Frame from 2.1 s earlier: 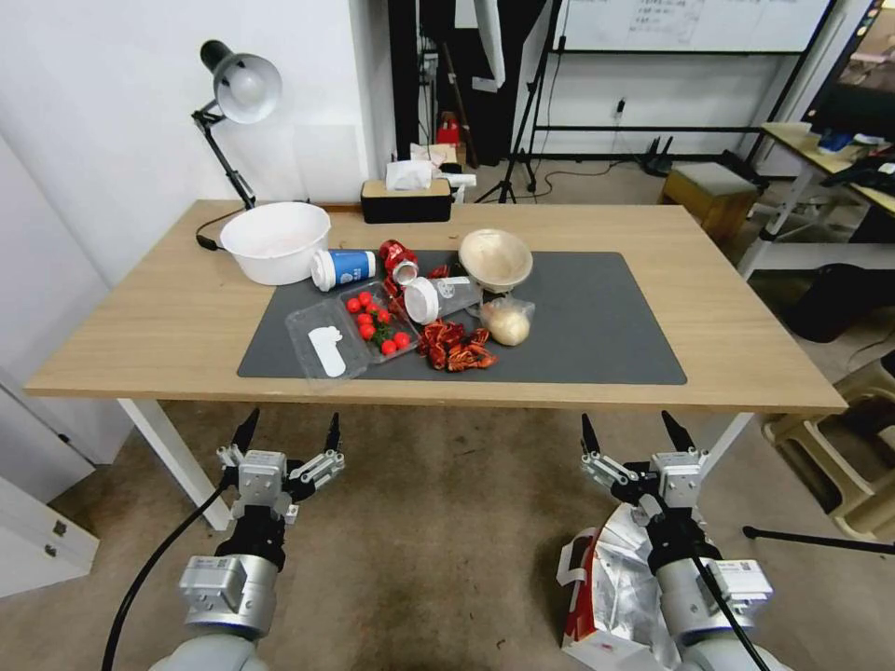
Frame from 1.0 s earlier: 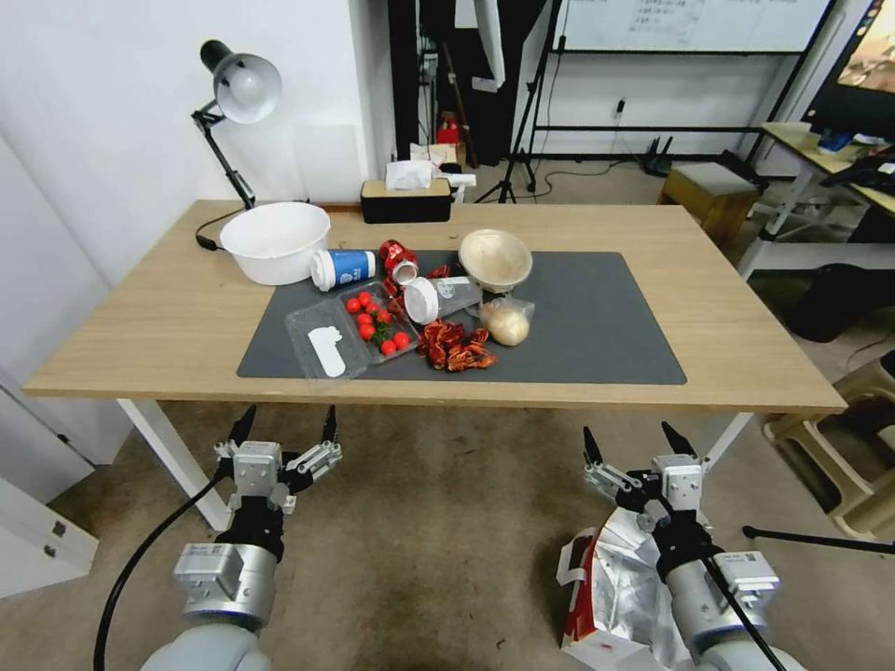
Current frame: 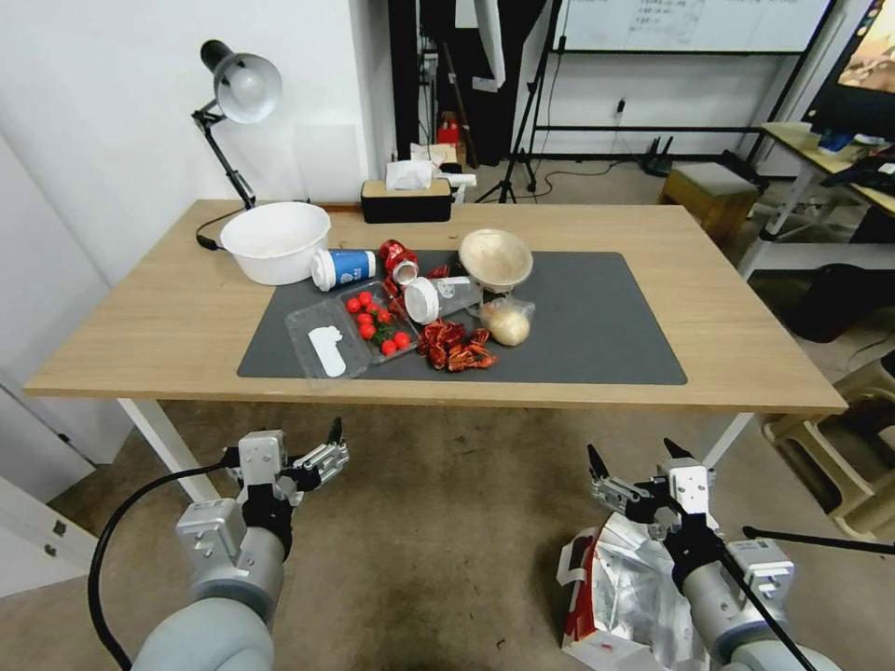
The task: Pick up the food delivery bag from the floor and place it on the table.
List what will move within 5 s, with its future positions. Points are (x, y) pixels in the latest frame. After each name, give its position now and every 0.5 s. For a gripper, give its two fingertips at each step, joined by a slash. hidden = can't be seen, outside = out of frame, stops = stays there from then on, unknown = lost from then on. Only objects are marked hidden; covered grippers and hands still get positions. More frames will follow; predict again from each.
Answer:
red and white delivery bag: (649, 604) (649, 604) (650, 602) (653, 599) (656, 596) (659, 593) (661, 590) (665, 587) (668, 583) (671, 580) (675, 577)
robot's right gripper: (665, 441)/(592, 447) (665, 443)/(591, 449) (662, 443)/(589, 450) (661, 444)/(588, 451) (656, 447)/(585, 454) (646, 444)/(578, 455) (645, 445)/(578, 456) (649, 446)/(581, 457) (649, 447)/(581, 457) (650, 451)/(583, 460) (652, 454)/(585, 463)

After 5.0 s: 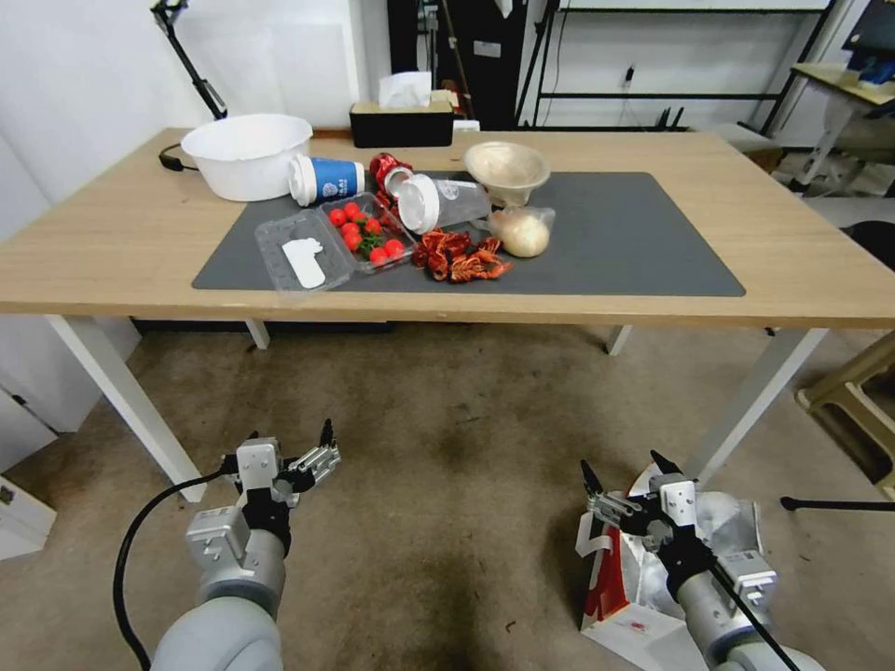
red and white delivery bag: (675, 577) (680, 573) (683, 570) (687, 567) (692, 563) (698, 559) (705, 556) (712, 552) (719, 548) stops

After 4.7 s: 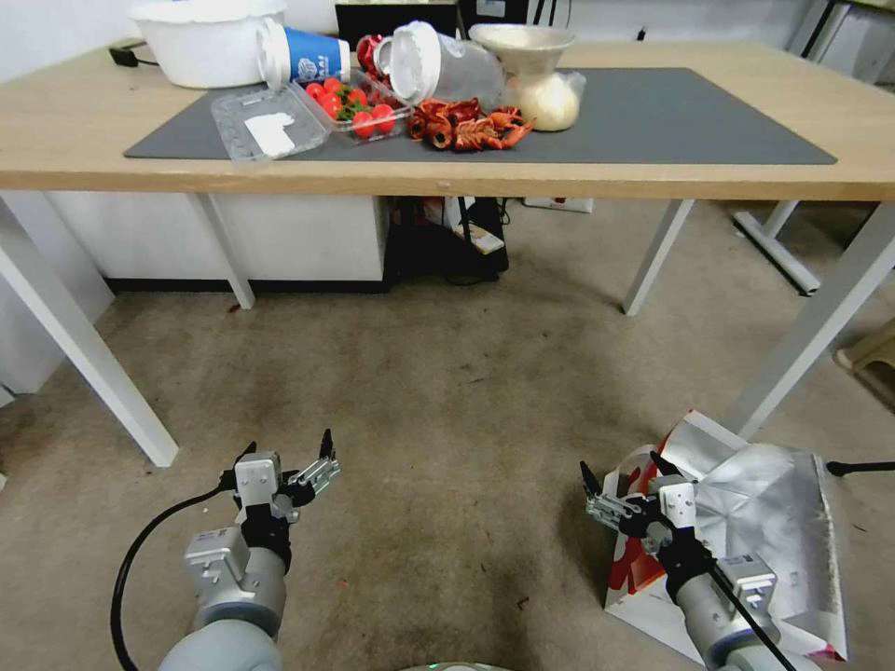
red and white delivery bag: (719, 548) (719, 548) (719, 548) (719, 548) (719, 548) (719, 548) (717, 547) (706, 542) (683, 541) (656, 555) (643, 575)
robot's right gripper: (652, 453)/(584, 462) (663, 451)/(594, 460) (747, 439)/(671, 445) (805, 428)/(722, 435) (866, 444)/(779, 445) (844, 467)/(768, 462) (800, 470)/(766, 468) (779, 469)/(779, 469) (710, 425)/(710, 425) (671, 437)/(671, 437) (686, 443)/(686, 444)

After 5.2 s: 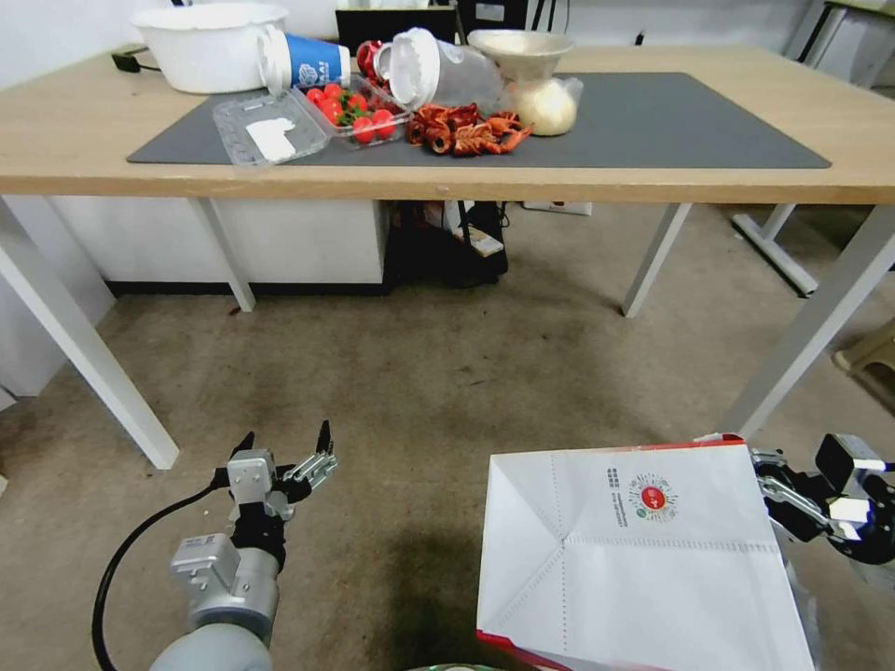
red and white delivery bag: (646, 590) (642, 589) (628, 593) (626, 593) (625, 594) (625, 594) (624, 594) (618, 596) stops
robot's right gripper: (690, 453)/(690, 453) (691, 454)/(691, 454) (681, 462)/(681, 463) (679, 464)/(679, 464) (680, 464)/(680, 464) (679, 465)/(679, 466) (677, 465)/(678, 466) stops

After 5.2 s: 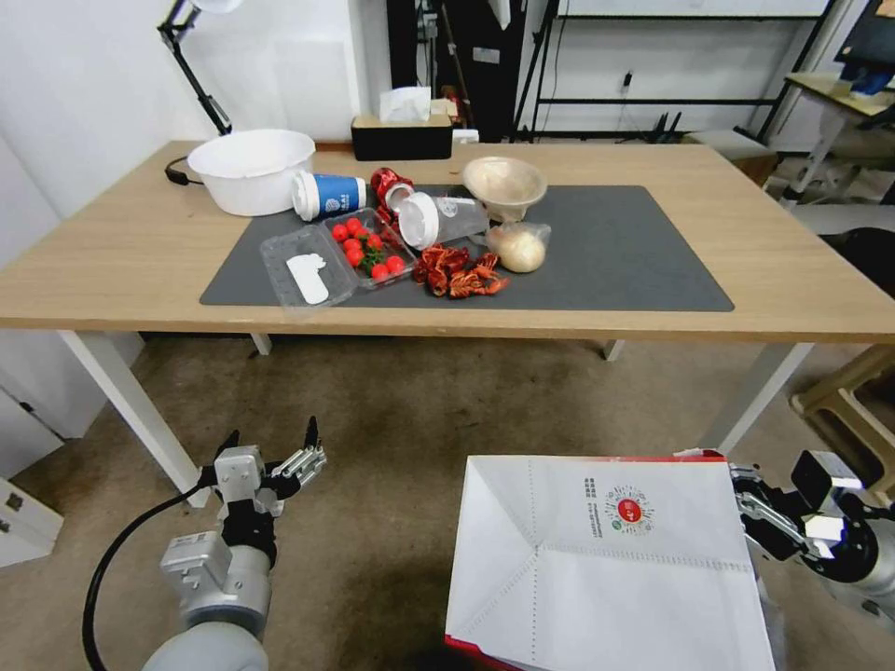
red and white delivery bag: (614, 598) (613, 600) (612, 600) (611, 600) (610, 600) (610, 600) (610, 601) (609, 600) (608, 596) (613, 563) (619, 523)
robot's right gripper: (670, 466)/(670, 466) (670, 469)/(670, 470) (669, 469)/(670, 470) (668, 469)/(668, 470) (667, 469)/(667, 469) (667, 469)/(667, 469) (668, 469)/(668, 470) (666, 468)/(667, 468) (666, 466)/(666, 466) (670, 452)/(670, 453) (688, 377)/(688, 378)

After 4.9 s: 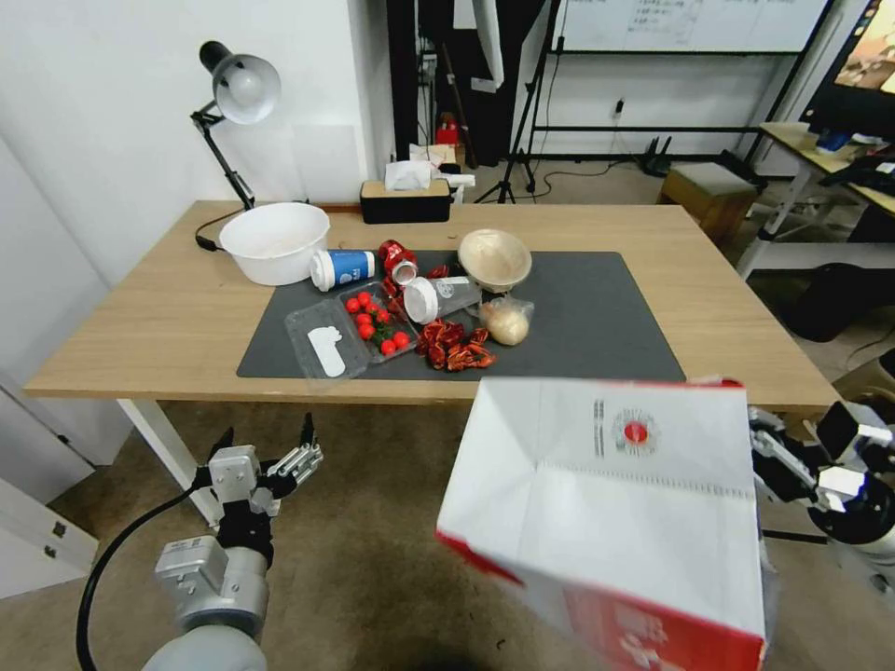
red and white delivery bag: (617, 531) (629, 489) (655, 380) (689, 293) (705, 277) (704, 275) (711, 281) (710, 271) (697, 263) (685, 256) (671, 254)
robot's right gripper: (685, 391)/(685, 391) (717, 319)/(717, 319) (786, 174)/(786, 174) (838, 115)/(838, 115) (820, 136)/(820, 136) (810, 149)/(810, 149) (819, 148)/(819, 148) (821, 151)/(821, 151) (829, 156)/(828, 155) (852, 176)/(824, 148) (865, 186)/(820, 142)

